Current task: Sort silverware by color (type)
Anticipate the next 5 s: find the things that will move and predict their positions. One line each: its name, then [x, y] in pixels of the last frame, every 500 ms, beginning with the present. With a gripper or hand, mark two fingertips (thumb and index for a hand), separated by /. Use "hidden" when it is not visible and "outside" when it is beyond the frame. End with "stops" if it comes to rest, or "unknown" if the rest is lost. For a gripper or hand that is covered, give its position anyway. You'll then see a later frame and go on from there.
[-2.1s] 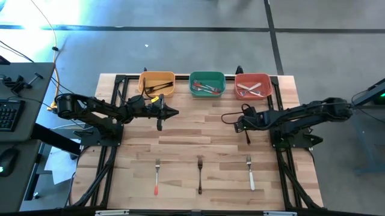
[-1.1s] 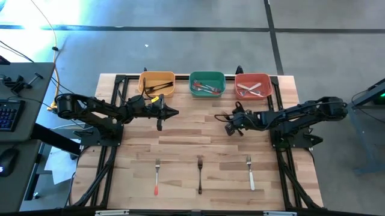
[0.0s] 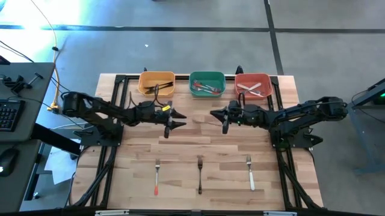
black fork: [213, 115] [206, 122] [206, 122] [206, 123] [193, 123] [184, 122] [179, 118] [175, 114] [179, 104] [151, 86] [154, 86]
robot's left gripper: [186, 118]/[186, 123] [189, 120]/[189, 122] [182, 122]/[182, 122] [174, 117]/[174, 117] [170, 118]/[170, 120] [173, 116]/[173, 121] [189, 116]/[187, 124] [188, 117]/[188, 118] [184, 105]/[184, 105] [157, 87]/[157, 87] [157, 89]/[157, 90]
robot's right gripper: [210, 113]/[210, 113] [211, 121]/[212, 119] [204, 124]/[205, 119] [202, 125]/[202, 124] [188, 127]/[188, 127] [184, 116]/[184, 116] [181, 113]/[181, 113] [181, 113]/[181, 113] [186, 104]/[188, 99] [200, 100]/[200, 100] [203, 104]/[203, 104]

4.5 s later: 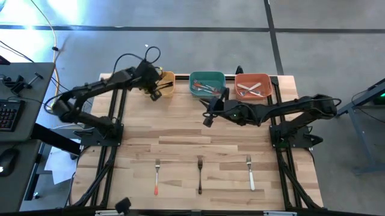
black fork: [151, 86] [154, 86] [157, 87] stops
white-handled fork: [250, 173] [250, 173] [250, 173] [250, 173] [250, 173] [251, 174] [251, 175] [251, 175] [248, 161] [242, 118] hidden
robot's left gripper: [157, 87]/[157, 87] [157, 89]/[157, 90] [159, 86]/[159, 88] [167, 91]/[167, 91] [170, 98]/[170, 98] stops
robot's right gripper: [200, 100]/[200, 100] [203, 104]/[203, 104] [208, 107]/[208, 107] [222, 131]/[222, 131] [242, 161]/[244, 160] [245, 171]/[249, 169] [246, 170]/[249, 169] [249, 173]/[253, 172] [245, 162]/[245, 162] [241, 114]/[241, 114] [254, 85]/[254, 85]

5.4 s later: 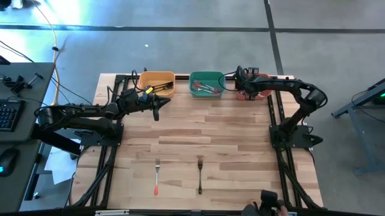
red-handled fork: [157, 177] [157, 177] [157, 177] [157, 177] [157, 177] [157, 177] [155, 176] [152, 169] [159, 157] [173, 140] [185, 127]
robot's left gripper: [170, 100]/[170, 100] [171, 105]/[171, 105] [170, 116]/[170, 116] [160, 138]/[160, 138] [152, 163]/[155, 167] [156, 170]/[161, 173] [152, 169]/[155, 171] [154, 164]/[155, 164] [167, 154]/[167, 154] [184, 137]/[184, 137] [186, 129]/[186, 129]
robot's right gripper: [252, 82]/[252, 82] [248, 77]/[249, 75] [224, 83]/[224, 83] [221, 87]/[221, 87] [219, 91]/[219, 91] [219, 89]/[219, 89] [219, 88]/[219, 88] [218, 94]/[218, 94] [215, 106]/[215, 106] [203, 128]/[203, 123] [188, 134]/[187, 129]

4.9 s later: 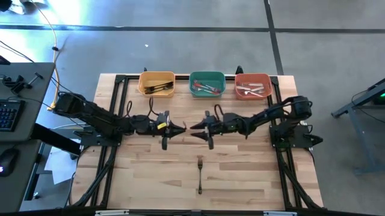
red-handled fork: [185, 127] [185, 124] [185, 124] [188, 116] [196, 104] [204, 92] [207, 87] stops
robot's left gripper: [185, 130]/[185, 130] [186, 126]/[186, 126] [186, 125]/[186, 126] [186, 118]/[186, 121] [185, 114]/[186, 115] [177, 104]/[177, 104] [163, 102]/[163, 102] [160, 103]/[160, 103] stops
robot's right gripper: [191, 134]/[191, 129] [183, 133]/[183, 129] [183, 130]/[183, 130] [188, 117]/[188, 117] [199, 94]/[199, 94] [205, 82]/[205, 82] [209, 85]/[209, 85] [209, 82]/[209, 82] [210, 84]/[210, 82] [209, 94]/[209, 94] [207, 140]/[208, 139]

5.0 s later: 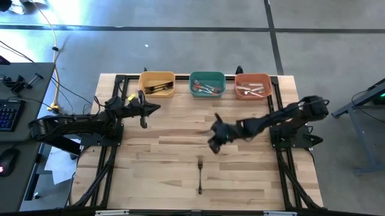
black fork: [200, 175] [200, 175] [199, 175] [197, 175] [196, 174] [197, 173] [198, 172] [198, 170] [198, 169] [198, 168] [200, 161]
robot's right gripper: [207, 140]/[208, 139] [206, 168]/[209, 165] [199, 169]/[202, 167] [195, 165]/[197, 164] [191, 168]/[193, 166] [193, 160]/[194, 160] [195, 168]/[195, 168] [197, 154]/[197, 154] [195, 157]/[197, 153] [194, 161]/[197, 156] [195, 154]/[196, 153]

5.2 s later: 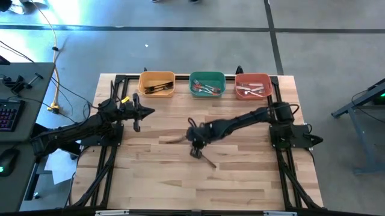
black fork: [202, 156] [201, 156] [201, 156] [201, 156] [193, 136] [186, 117] [178, 97] [171, 81] [169, 83] [161, 86] [160, 87]
human hand: outside outside outside outside outside outside outside [183, 213]/[179, 207] [182, 213]/[177, 206] [177, 215]/[172, 211] outside
robot's right gripper: [193, 145]/[193, 145] [192, 121]/[192, 121] [198, 144]/[200, 139] [195, 153]/[197, 149] [192, 150]/[193, 148] [181, 129]/[181, 129] [165, 87]/[165, 87] [165, 78]/[165, 78] [165, 81]/[166, 79] [162, 81]/[162, 81] [162, 94]/[162, 94]

